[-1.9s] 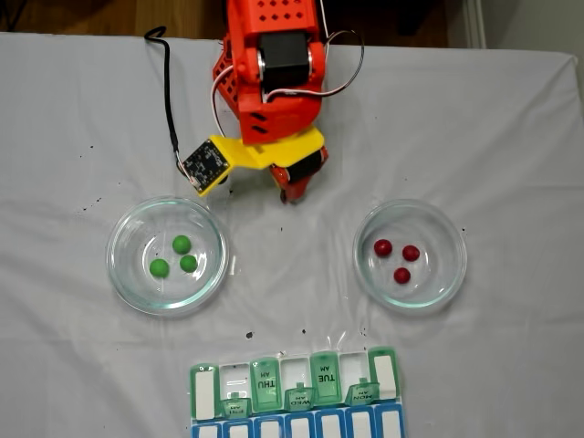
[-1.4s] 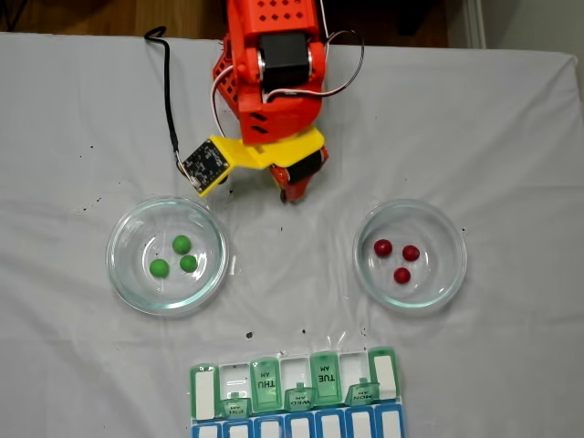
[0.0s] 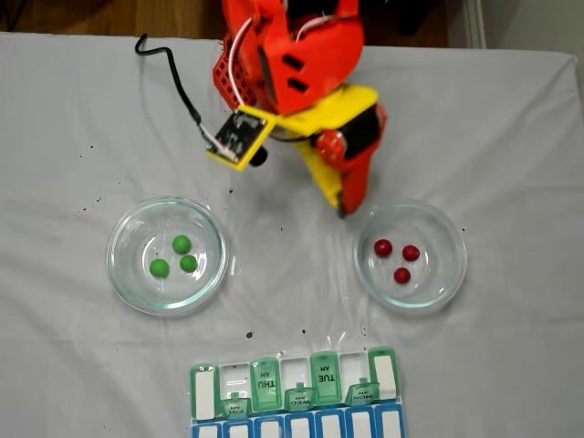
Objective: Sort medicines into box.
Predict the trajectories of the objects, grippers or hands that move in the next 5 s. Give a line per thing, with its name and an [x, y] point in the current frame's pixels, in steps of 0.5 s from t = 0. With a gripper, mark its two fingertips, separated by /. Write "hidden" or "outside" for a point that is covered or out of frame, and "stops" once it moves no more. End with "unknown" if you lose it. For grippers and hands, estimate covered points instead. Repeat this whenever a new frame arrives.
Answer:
gripper: [334, 217]/[337, 219] [408, 229]/[411, 232] [425, 244]/[432, 250] [427, 253]/[435, 261] [408, 243]/[421, 257] [398, 232]/[415, 251] [403, 237]/[422, 257] [398, 238]/[415, 259] [394, 239]/[410, 258] [395, 237]/[404, 247] [397, 235]/[404, 243]

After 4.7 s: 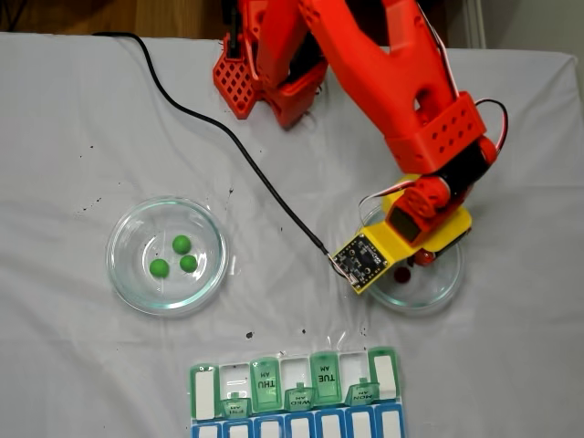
gripper: [396, 236]/[403, 245] [403, 228]/[410, 237] [383, 300]/[390, 311] [347, 340]/[352, 352] [353, 355]/[358, 366] [353, 367]/[360, 382] [348, 346]/[359, 366] [388, 277]/[388, 277] [396, 255]/[409, 259] [394, 262]/[421, 266] [392, 268]/[426, 273]

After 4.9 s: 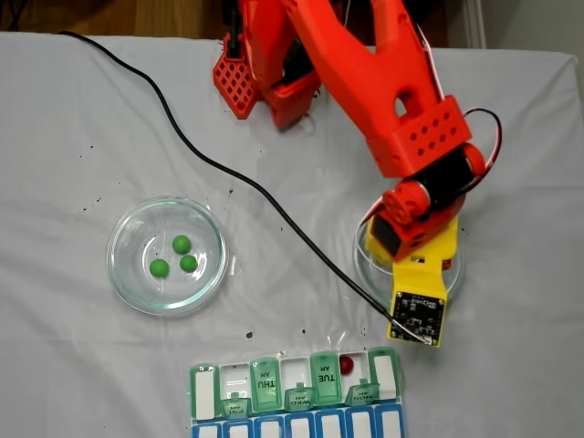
gripper: [392, 267]/[427, 272] [389, 273]/[422, 277] [389, 276]/[400, 277] [395, 267]/[404, 270] [408, 297]/[418, 304] [347, 352]/[352, 362] [315, 383]/[318, 394] [321, 350]/[325, 360] [303, 368]/[306, 379] [302, 380]/[305, 392] [301, 379]/[307, 404]

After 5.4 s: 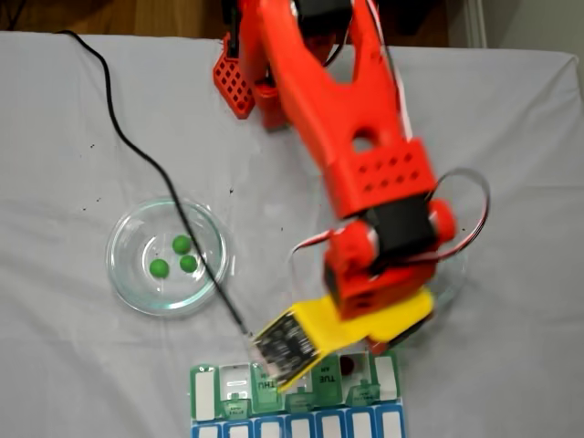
gripper: [370, 326]/[370, 326] [400, 262]/[422, 282] [388, 244]/[403, 272] [396, 243]/[416, 286] [396, 230]/[409, 266] [399, 216]/[413, 244] [397, 204]/[419, 232] [395, 198]/[411, 216] [396, 203]/[403, 211] [391, 228]/[398, 237] [342, 293]/[350, 305]

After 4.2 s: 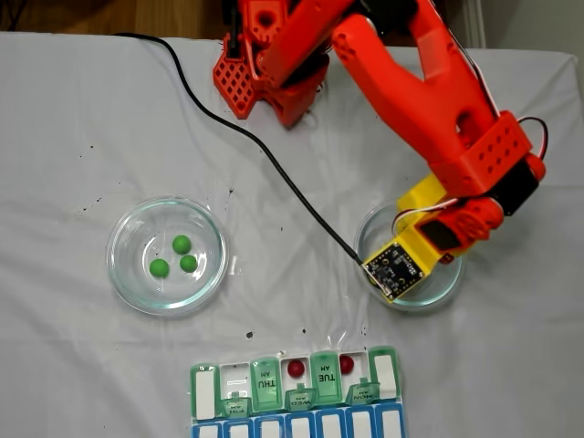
gripper: [393, 210]/[399, 219] [393, 249]/[401, 260] [298, 323]/[304, 336] [220, 351]/[228, 362] [213, 373]/[221, 384] [229, 388]/[238, 398] [234, 378]/[262, 412] [247, 335]/[248, 336] [191, 268]/[191, 268] [185, 262]/[187, 279] [177, 256]/[179, 282]

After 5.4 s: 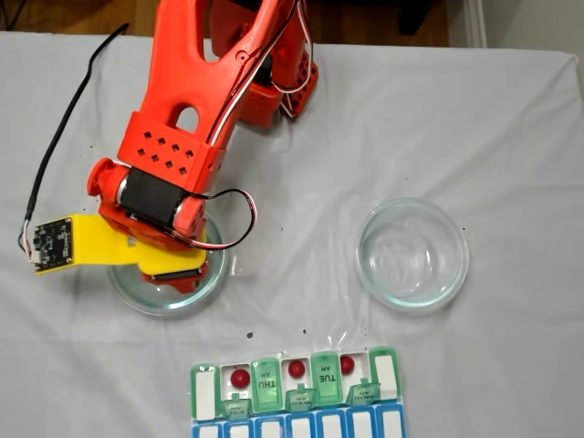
green pill: hidden hidden hidden hidden hidden [284, 320] [311, 339] [339, 358] [353, 365] [353, 374] [350, 379]
gripper: [186, 253]/[188, 281] [188, 259]/[190, 288] [192, 260]/[194, 288] [197, 262]/[198, 272] [178, 282]/[180, 292] [282, 324]/[288, 333] [337, 360]/[343, 368] [345, 357]/[351, 365] [359, 367]/[365, 374] [359, 365]/[375, 382] [337, 341]/[339, 343]

